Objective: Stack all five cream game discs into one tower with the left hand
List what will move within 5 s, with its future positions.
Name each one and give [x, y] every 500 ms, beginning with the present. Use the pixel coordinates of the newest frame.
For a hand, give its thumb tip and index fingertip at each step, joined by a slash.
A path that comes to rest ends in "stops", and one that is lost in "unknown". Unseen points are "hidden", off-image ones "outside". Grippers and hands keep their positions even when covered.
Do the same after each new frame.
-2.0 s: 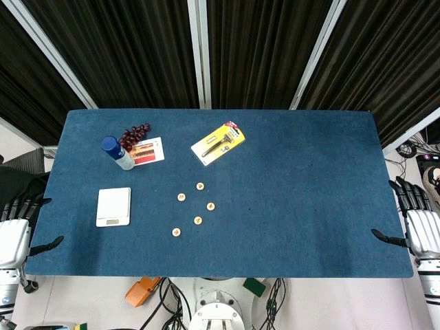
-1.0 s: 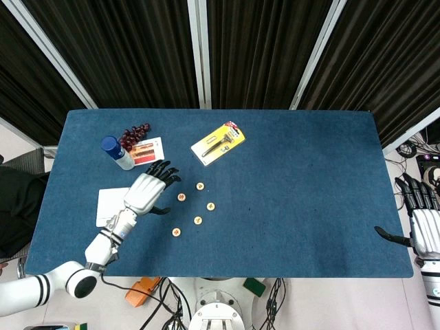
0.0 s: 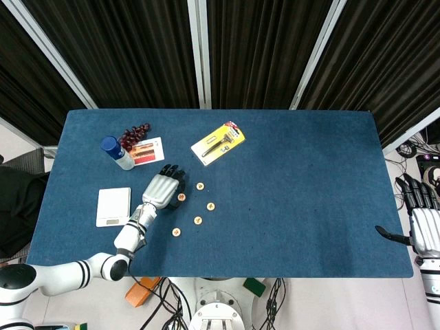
cream game disc with red mark: [181, 197] [181, 197] [184, 196] [194, 186] [200, 185] [200, 185] [200, 185] [199, 185] [199, 185] hidden hidden
left robot hand: [179, 202]/[183, 192] [179, 201]/[182, 192] [182, 201]/[185, 191] [192, 192]/[194, 182] [199, 190]/[201, 180] [199, 190]/[201, 180] [199, 190]/[201, 181] [198, 190]/[200, 180] [199, 190]/[201, 180] [206, 202]/[211, 188] [209, 212]/[216, 198]

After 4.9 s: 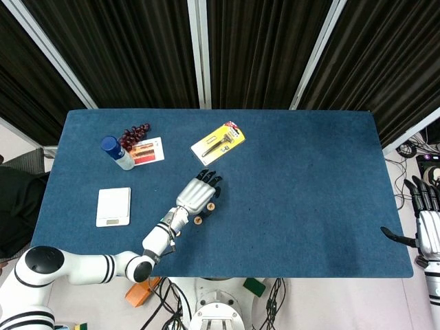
cream game disc with dark mark: [210, 206] [210, 206] [210, 206] [208, 192] [202, 187] stops
left robot hand: [209, 212]/[217, 197] [208, 212]/[213, 201] [207, 212]/[212, 202] [206, 197]/[209, 188] [200, 192]/[203, 183] [198, 190]/[200, 180] [198, 189]/[200, 179] [199, 190]/[201, 180] [200, 195]/[202, 183] [201, 215]/[206, 202] [200, 227]/[205, 214]

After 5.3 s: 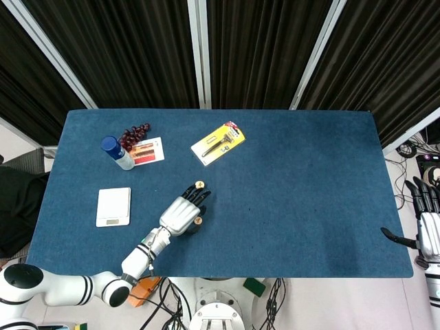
cream game disc with dark mark: [198, 221] [198, 220] [201, 211] [204, 194] [203, 182] [200, 183] stops
left robot hand: [197, 226]/[201, 215] [195, 225]/[199, 216] [198, 217]/[202, 207] [202, 200]/[205, 190] [201, 188]/[204, 178] [198, 188]/[200, 178] [197, 188]/[198, 178] [197, 189]/[199, 178] [198, 190]/[201, 177] [185, 206]/[189, 189] [175, 229]/[180, 211]

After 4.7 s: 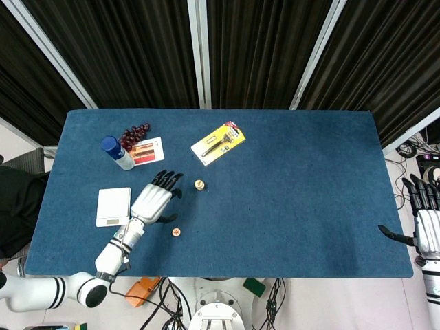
cream game disc with red mark: [176, 232] [176, 232] [176, 232] [176, 232] [176, 232] [179, 219] [197, 188] [201, 181] stops
left robot hand: [177, 216]/[180, 197] [175, 239]/[179, 221] [176, 239]/[178, 225] [175, 239]/[177, 228] [174, 237]/[176, 228] [177, 224]/[179, 214] [195, 194]/[197, 184] [200, 187]/[201, 177] stops

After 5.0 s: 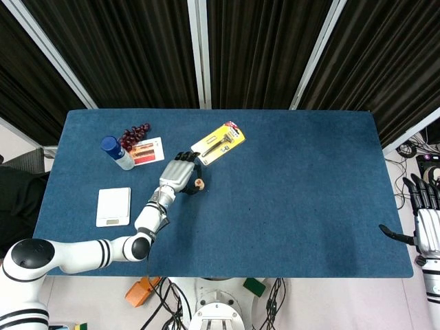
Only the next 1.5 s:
left robot hand: [198, 188]/[199, 177] [192, 192]/[193, 178] [169, 200]/[171, 183] [142, 208]/[142, 190]

